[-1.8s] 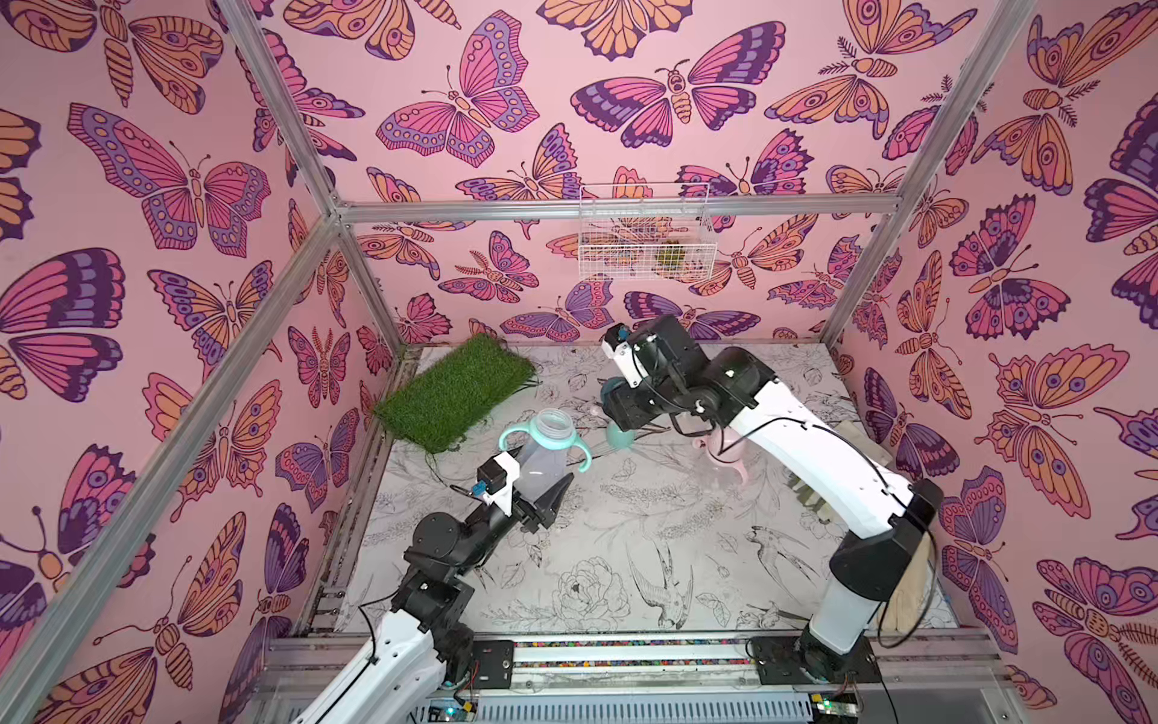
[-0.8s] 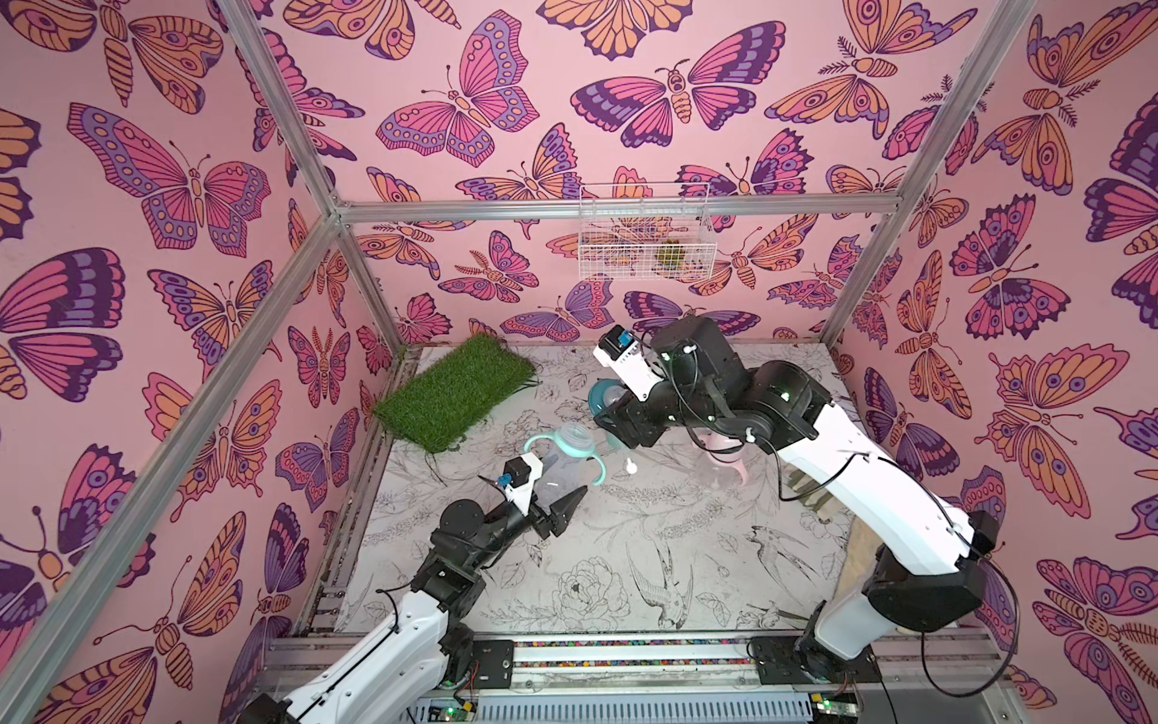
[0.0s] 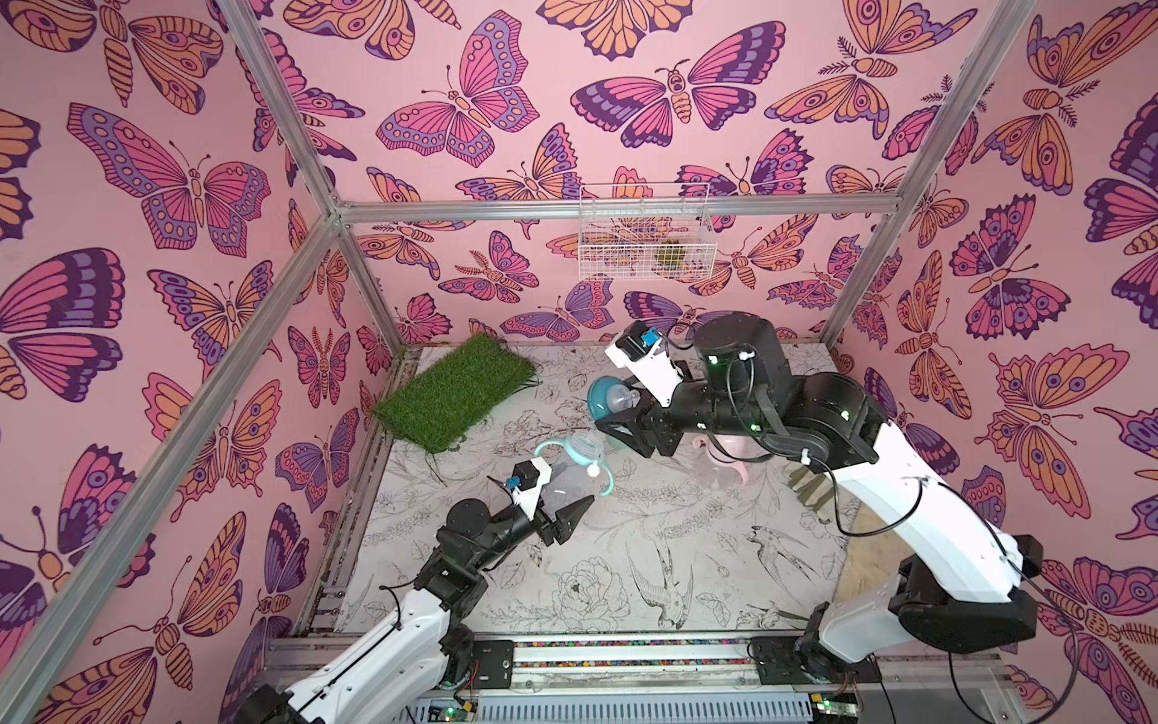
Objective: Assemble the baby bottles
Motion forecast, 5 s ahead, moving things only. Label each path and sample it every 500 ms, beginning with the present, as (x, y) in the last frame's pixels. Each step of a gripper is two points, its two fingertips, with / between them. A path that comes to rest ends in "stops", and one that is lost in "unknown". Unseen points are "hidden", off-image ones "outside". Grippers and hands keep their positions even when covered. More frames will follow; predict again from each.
teal collar with nipple: (610, 398) (610, 398) (607, 399) (599, 413) (590, 426) (605, 427) (618, 437) (623, 443) (619, 441) (610, 429) (599, 415)
robot's left gripper: (566, 466)/(592, 495) (569, 469)/(594, 500) (572, 471)/(596, 501) (573, 470)/(598, 502) (575, 461)/(600, 494) (579, 455)/(603, 491) (593, 455)/(613, 495) (597, 461)/(614, 503) (594, 462)/(613, 502) (575, 443)/(604, 477) (558, 432)/(592, 460)
robot's right gripper: (598, 424)/(620, 390) (598, 423)/(620, 389) (597, 423)/(618, 388) (590, 435)/(609, 401) (579, 449)/(601, 422) (604, 436)/(625, 415) (611, 456)/(628, 436) (616, 462)/(631, 442) (614, 462)/(630, 445) (597, 435)/(620, 432) (582, 415)/(609, 423)

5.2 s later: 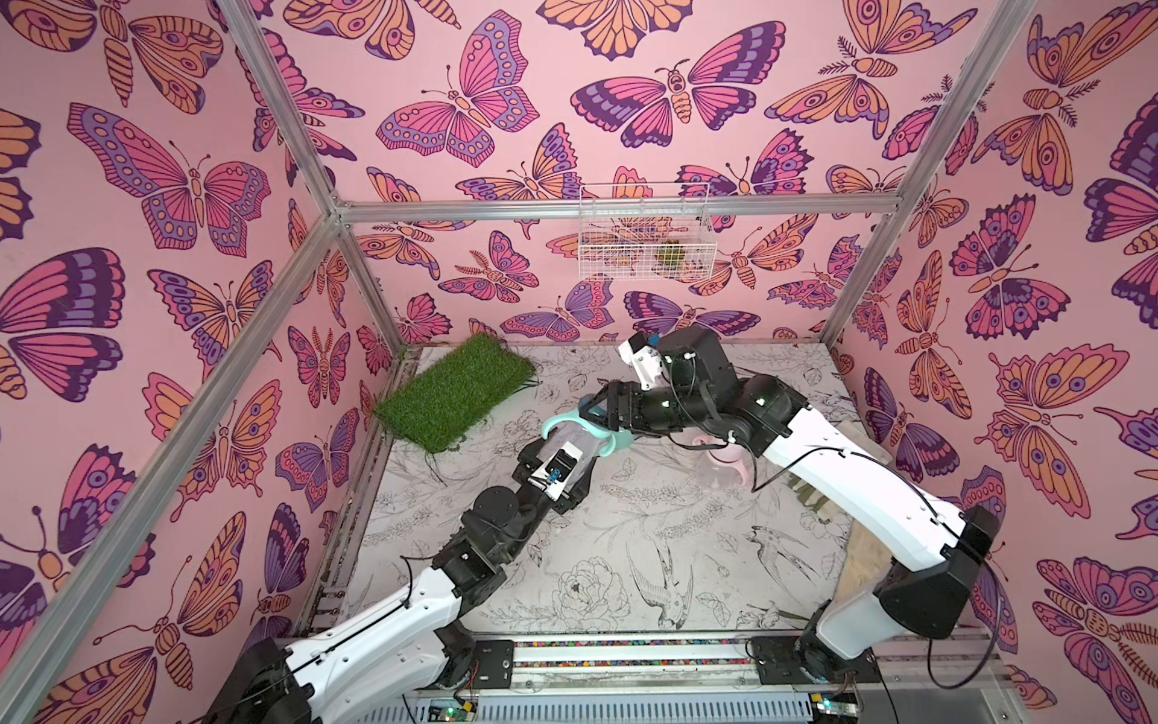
clear bottle with mint handles: (570, 451) (581, 446) (589, 451) (595, 455) (595, 456) (594, 455) (580, 441) (570, 426) (567, 418) (584, 433) (603, 445)
teal collar with nipple: (595, 411) (605, 408) (611, 411) (615, 413) (617, 414) (614, 413) (599, 400) (588, 384) (583, 377) (604, 387) (628, 404)
robot's left gripper: (559, 430)/(594, 458) (574, 423)/(607, 454) (601, 433)/(618, 473) (610, 433)/(621, 478) (611, 434)/(621, 479) (610, 434)/(620, 478) (584, 417)/(610, 455) (558, 402)/(597, 427) (550, 398)/(590, 419) (588, 414)/(613, 449) (621, 428)/(627, 471)
robot's right gripper: (580, 413)/(609, 419) (614, 420)/(645, 403) (636, 451)/(653, 405) (627, 448)/(630, 395) (616, 439)/(620, 392) (614, 429)/(618, 395) (596, 408)/(611, 386) (577, 383)/(604, 378) (582, 387)/(622, 375) (651, 415)/(675, 375) (640, 426)/(645, 383)

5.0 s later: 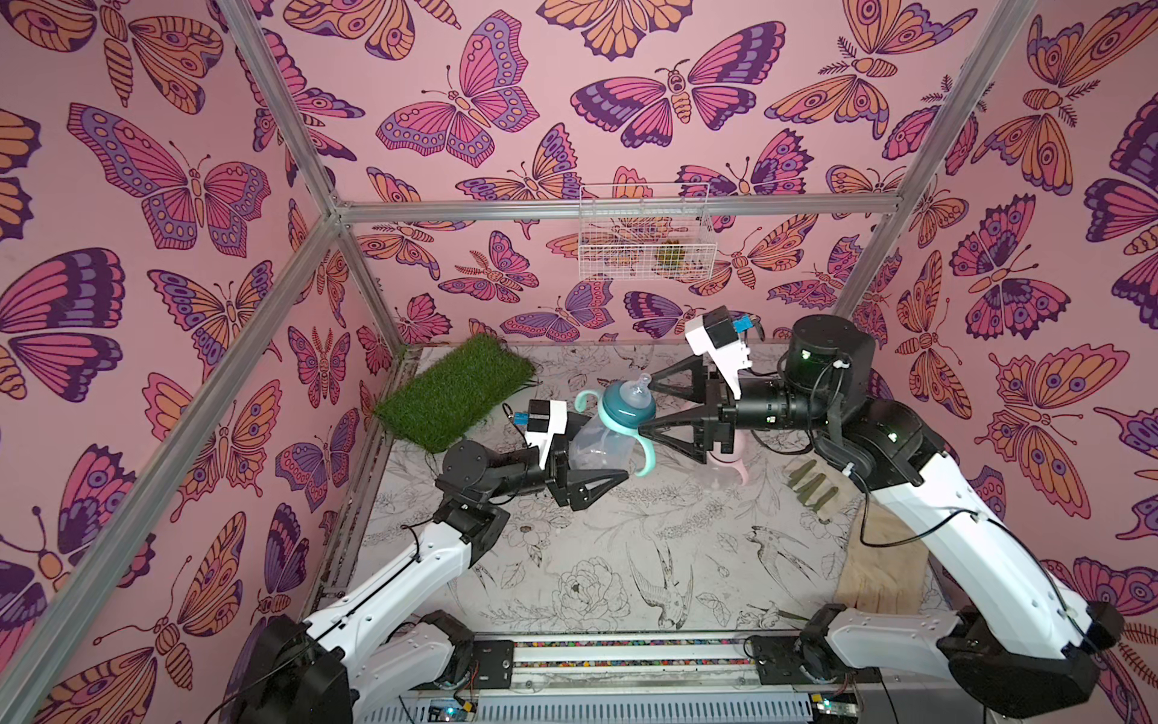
clear bottle with mint handles: (603, 445) (603, 445) (592, 435) (570, 409) (581, 425) (599, 442) (601, 442) (601, 442) (624, 422) (651, 440) (660, 447)
teal collar with nipple: (628, 404) (628, 405) (611, 393) (579, 366) (601, 384) (619, 404) (620, 405) (621, 405) (635, 396) (648, 418) (657, 429)
robot's left gripper: (621, 428)/(627, 471) (622, 429)/(626, 474) (609, 420)/(622, 464) (559, 397)/(596, 422) (571, 410)/(606, 437) (594, 421)/(622, 457) (598, 421)/(625, 459) (598, 424)/(625, 461) (582, 435)/(619, 474) (559, 439)/(601, 469) (550, 440)/(594, 467)
robot's right gripper: (640, 426)/(645, 383) (629, 422)/(631, 386) (620, 413)/(625, 388) (591, 389)/(592, 388) (596, 414)/(622, 389) (623, 398)/(653, 374) (602, 414)/(623, 391) (600, 414)/(617, 396) (614, 400)/(639, 385) (628, 422)/(658, 407) (638, 431)/(668, 418)

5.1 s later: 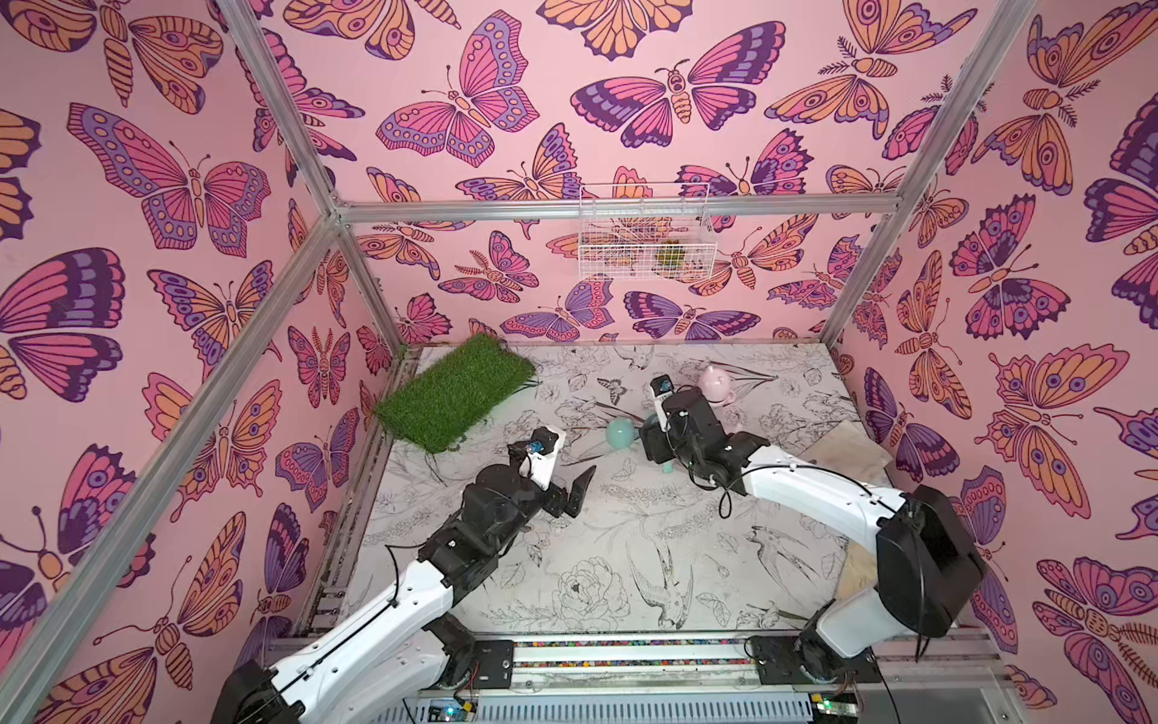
robot's left gripper: (549, 440)/(593, 467) (549, 440)/(593, 467) (551, 442)/(594, 468) (555, 444)/(597, 470) (555, 426)/(596, 443) (588, 407)/(625, 419) (603, 407)/(637, 416) (597, 420)/(631, 428) stops
robot's right gripper: (641, 432)/(671, 420) (640, 433)/(668, 424) (638, 435)/(667, 426) (636, 438)/(672, 425) (639, 415)/(679, 399) (665, 396)/(709, 379) (671, 414)/(714, 397) (670, 415)/(713, 397) (667, 419)/(710, 402) stops

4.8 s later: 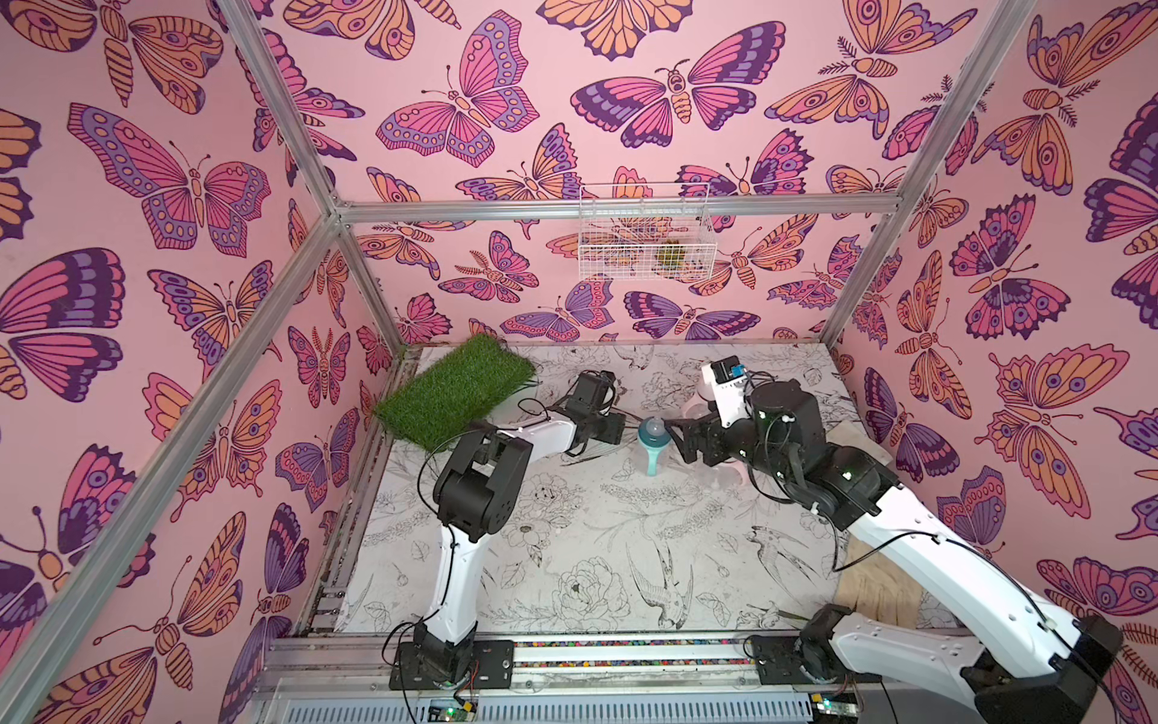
mint bottle cap: hidden hidden hidden (650, 400) (657, 414) hidden hidden hidden (655, 427) stops
robot's left gripper: (600, 420)/(625, 427) (595, 414)/(620, 421) (607, 379)/(634, 390) (651, 391)/(675, 408) (655, 403)/(677, 421) (654, 410)/(676, 429) (653, 412)/(678, 434) (652, 409)/(683, 436) (645, 385)/(681, 409) (633, 380)/(668, 399) (633, 391)/(665, 408)
robot's right gripper: (666, 423)/(708, 406) (668, 427)/(710, 410) (696, 413)/(743, 405) (706, 415)/(754, 410) (711, 419)/(759, 415) (712, 419)/(760, 415) (712, 419)/(760, 415) (710, 418)/(757, 415) (701, 416)/(746, 412) (679, 408)/(708, 408) (670, 408)/(695, 408)

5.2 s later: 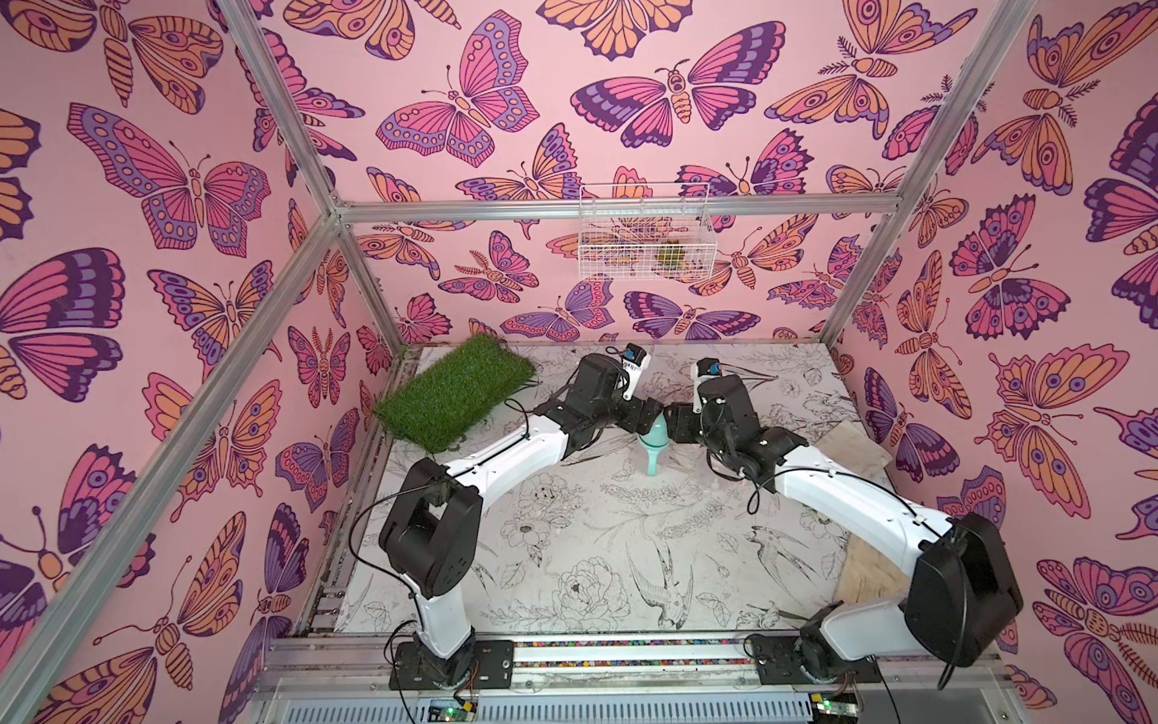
robot's left gripper: (632, 391)/(664, 408) (637, 394)/(663, 407) (641, 396)/(663, 407) (641, 399)/(661, 408) (636, 397)/(660, 406) (633, 397)/(664, 410) (625, 381)/(660, 393) (506, 365)/(549, 374) (440, 425)/(484, 420) (441, 442)/(485, 437) (449, 455)/(492, 452)
robot's right gripper: (665, 410)/(690, 411) (664, 409)/(688, 410) (664, 409)/(688, 411) (663, 409)/(686, 411) (662, 408)/(686, 410) (661, 395)/(688, 396) (676, 371)/(713, 371) (766, 371)/(809, 379) (765, 415)/(810, 421) (759, 437)/(803, 443) (752, 443)/(794, 446)

